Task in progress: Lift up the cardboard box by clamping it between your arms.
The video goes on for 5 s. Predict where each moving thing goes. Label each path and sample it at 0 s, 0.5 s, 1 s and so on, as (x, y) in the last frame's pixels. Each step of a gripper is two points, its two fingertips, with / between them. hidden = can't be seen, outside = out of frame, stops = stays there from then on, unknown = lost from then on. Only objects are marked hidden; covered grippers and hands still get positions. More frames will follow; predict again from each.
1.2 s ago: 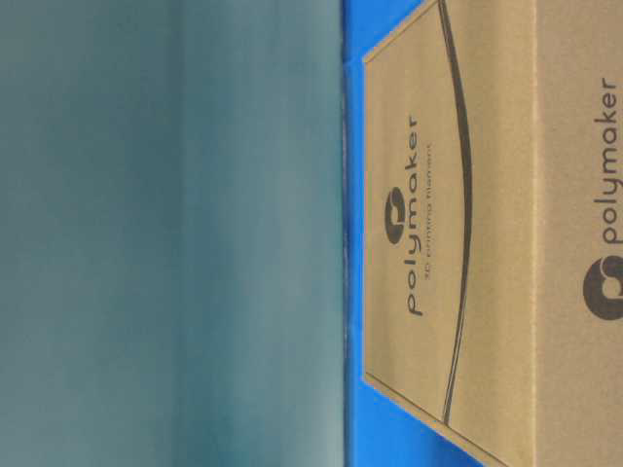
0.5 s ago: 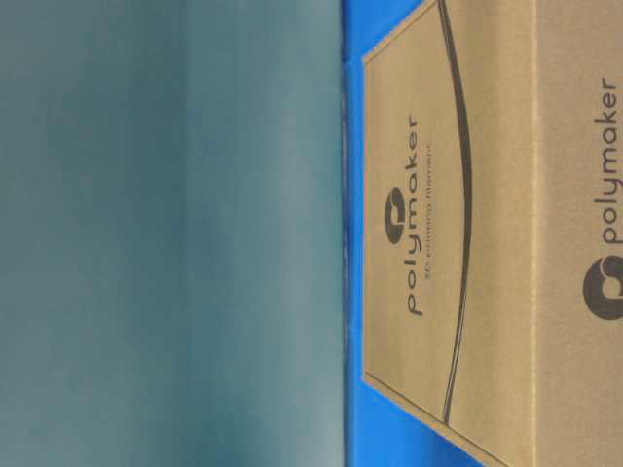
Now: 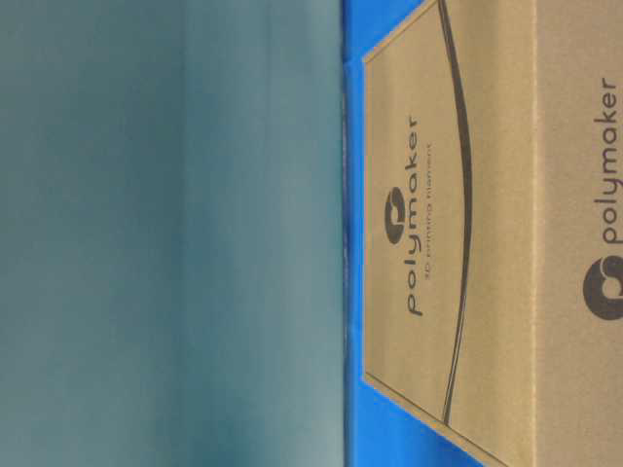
brown Polymaker cardboard box: (502, 228) (502, 228) (502, 228) (503, 228) (503, 229) (502, 234) (387, 233) (207, 229) (34, 220) (0, 216) (10, 216)
left gripper: outside outside outside (469, 447)/(507, 462) (455, 426)/(496, 449) (450, 421)/(491, 446) (335, 430)/(365, 459) (251, 434)/(273, 465) outside outside outside
right gripper: outside outside outside outside (448, 27)/(482, 0) (447, 33)/(481, 2) (327, 31)/(355, 2) (239, 27)/(263, 0) outside outside outside

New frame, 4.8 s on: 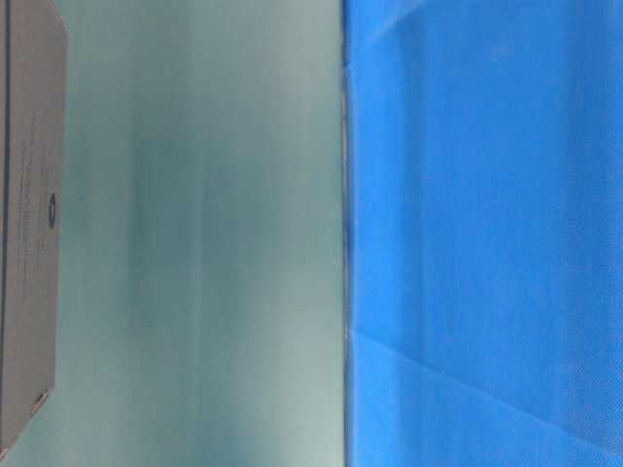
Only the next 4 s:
brown Polymaker cardboard box: (0, 216) (54, 217) (256, 223) (402, 227) (457, 224) (490, 225) (496, 226) stops
left gripper: outside outside (199, 416)/(210, 456) (334, 423)/(357, 460) (411, 416)/(446, 450) (447, 413)/(485, 444) (455, 416)/(494, 446) (465, 451)/(506, 465) outside
right gripper: outside outside (206, 12)/(225, 0) (327, 25)/(354, 0) (394, 24)/(425, 0) (436, 25)/(469, 0) (444, 25)/(477, 0) outside outside

